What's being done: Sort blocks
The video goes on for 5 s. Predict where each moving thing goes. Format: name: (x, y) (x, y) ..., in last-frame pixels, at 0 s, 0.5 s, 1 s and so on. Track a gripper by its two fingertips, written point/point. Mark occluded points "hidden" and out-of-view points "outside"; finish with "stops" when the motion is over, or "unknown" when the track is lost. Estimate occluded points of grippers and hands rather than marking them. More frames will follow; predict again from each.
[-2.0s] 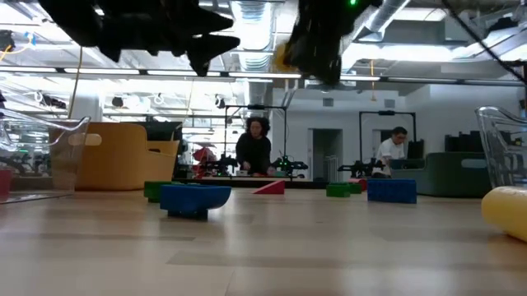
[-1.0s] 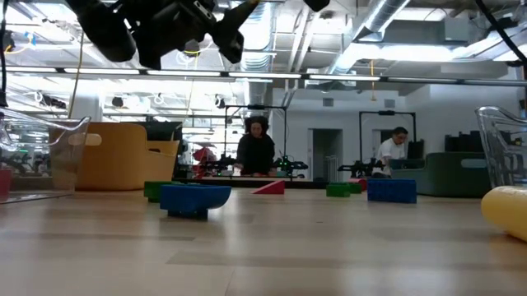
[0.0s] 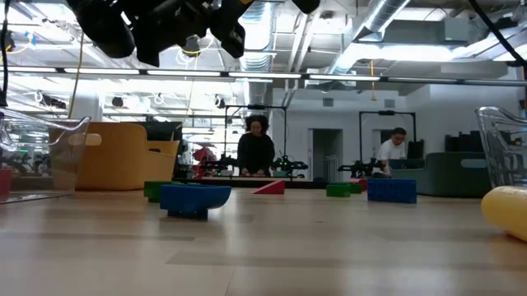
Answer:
small yellow block: (246, 0) (218, 44) (189, 89) hidden hidden hidden hidden hidden hidden hidden hidden
robot's left gripper: outside (256, 46)/(250, 34) (198, 95)/(203, 94) (134, 124)/(142, 126) (131, 137)/(142, 140) (208, 97)/(211, 95) (207, 96)/(204, 96) (194, 79)/(183, 76) (193, 79)/(182, 76) (192, 80)/(182, 77) (189, 83)/(179, 81)
robot's right gripper: outside outside (335, 73)/(344, 57) (342, 104)/(349, 87) (347, 65)/(356, 55) (323, 63)/(334, 60) (339, 73)/(347, 78) outside/(368, 24) outside/(451, 99) outside/(495, 158) outside/(483, 188)

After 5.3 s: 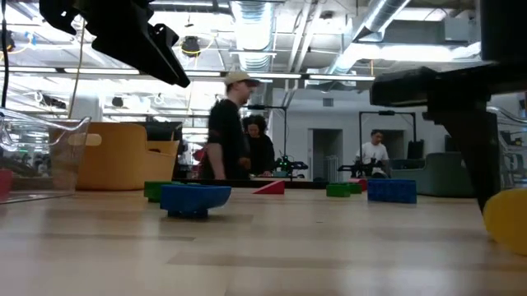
yellow cylinder block: (513, 221) (422, 169) (331, 117) (260, 82) (231, 59) (227, 46) (225, 43) (199, 72) (149, 99) hidden hidden
robot's left gripper: (189, 84)/(178, 82) (182, 90)/(171, 87) (209, 71)/(203, 56) (223, 47)/(218, 30) (226, 40)/(222, 28) (229, 27)/(226, 17) (228, 28)/(227, 23) (200, 66)/(200, 64) (143, 98)/(149, 101) (111, 141)/(116, 145) (119, 135)/(129, 142)
robot's right gripper: outside/(491, 221) (519, 228)/(478, 219) (330, 117)/(324, 110) (265, 98)/(267, 93) (235, 79)/(239, 75) (229, 46)/(234, 44) (228, 48)/(235, 45) (282, 50)/(289, 42) (324, 48)/(332, 41) (330, 60)/(338, 52) (335, 59)/(343, 51)

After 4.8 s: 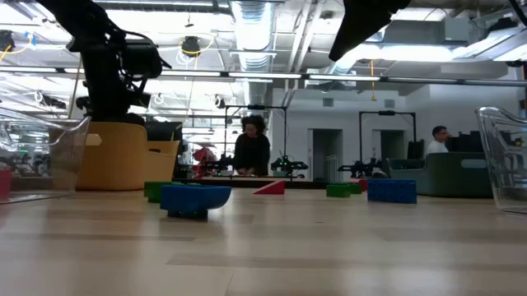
long green brick: (162, 192) (162, 192) (162, 192) (161, 192) (160, 192) (160, 187) (161, 171) (215, 118) (262, 69) (278, 51) (315, 37)
robot's left gripper: (111, 143)/(122, 151) (162, 101)/(165, 107) (174, 125)/(161, 128) (173, 165)/(143, 171) (178, 177)/(146, 180) (167, 198)/(136, 200) (158, 185)/(141, 187) (228, 128)/(215, 125) (268, 89)/(258, 76) (288, 60)/(278, 43) (287, 68)/(275, 45)
robot's right gripper: (331, 59)/(339, 51) (342, 78)/(350, 69) (304, 82)/(319, 85) (301, 98)/(317, 103) (304, 104)/(321, 110) (305, 105)/(321, 110) (312, 107)/(328, 109) (315, 93)/(312, 76) (287, 68)/(277, 41) (282, 66)/(271, 45) (281, 63)/(278, 55)

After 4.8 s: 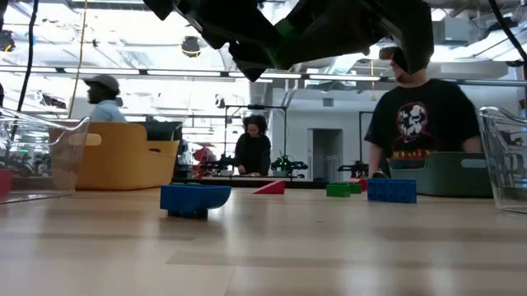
long green brick: (282, 44) (353, 29) hidden hidden hidden hidden hidden hidden hidden hidden hidden
curved blue block: (194, 201) (194, 201) (194, 201) (194, 201) (194, 201) (197, 200) (200, 199) (204, 198) (239, 111) (272, 42) (294, 49)
robot's left gripper: (289, 59)/(278, 40) (280, 89)/(265, 71) (258, 129)/(240, 121) (249, 137)/(229, 135) (218, 111)/(181, 110) (222, 154)/(175, 159) (211, 203)/(164, 220) (211, 201)/(191, 209) (262, 91)/(249, 86) (271, 59)/(257, 42) (277, 46)/(263, 26)
robot's right gripper: (278, 65)/(272, 53) (351, 44)/(344, 43) outside outside outside (389, 24)/(388, 37) (370, 19)/(369, 32) (371, 19)/(368, 32) (327, 39)/(311, 22) (293, 56)/(276, 31) (273, 45)/(264, 29)

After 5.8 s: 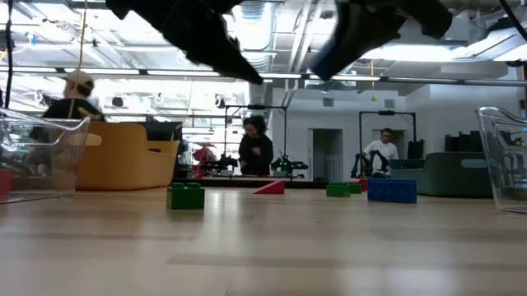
curved blue block: (329, 58) (384, 90) (416, 123) (423, 156) (424, 160) (425, 164) stops
robot's left gripper: (261, 82)/(257, 78) (244, 102)/(240, 103) (241, 105)/(236, 106) (239, 107)/(235, 108) (233, 115)/(228, 116) (235, 112)/(234, 110) (249, 92)/(250, 91) (228, 83)/(228, 84) (209, 87)/(209, 88) (197, 102)/(196, 103) (195, 101)/(193, 102)
robot's right gripper: (329, 72)/(325, 68) (377, 95)/(377, 93) (421, 131)/(424, 130) (427, 166)/(432, 163) (414, 124)/(423, 120) (393, 95)/(399, 97) (375, 113)/(383, 115) (347, 105)/(360, 112) (371, 146)/(384, 143) (377, 173)/(387, 168) (384, 194)/(391, 190)

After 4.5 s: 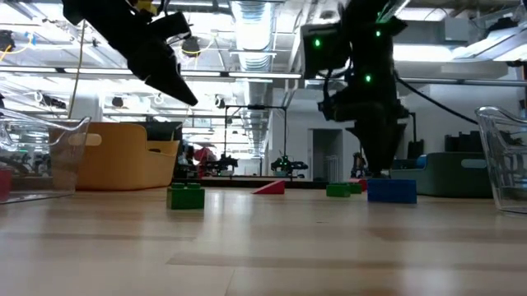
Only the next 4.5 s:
rectangular blue brick: (392, 191) (394, 190) (394, 170) (402, 123) (405, 144) (407, 166) hidden hidden hidden hidden
clear plastic bin: (37, 156) (37, 156) (37, 156) (37, 156) (37, 156) (37, 156) (37, 156) (37, 156) (39, 139) (41, 122)
red block: (4, 183) (4, 183) (4, 183) (4, 183) (4, 183) (4, 183) (4, 183) (4, 183) (7, 178) (10, 173)
robot's left gripper: (197, 102)/(196, 103) (195, 101)/(193, 102) (196, 100)/(194, 101) (206, 88)/(205, 89) (204, 91)/(203, 92) (199, 97)/(199, 96) (235, 112)/(232, 113) (302, 133)/(301, 135) (333, 165)/(333, 168) (327, 168)/(329, 170)
robot's right gripper: (377, 173)/(387, 168) (384, 194)/(391, 190) (380, 172)/(383, 171) (399, 121)/(403, 119) (403, 150)/(407, 148) (404, 166)/(411, 162) (366, 94)/(378, 94) (354, 67)/(365, 72) (356, 28)/(367, 37) (359, 7)/(369, 19)

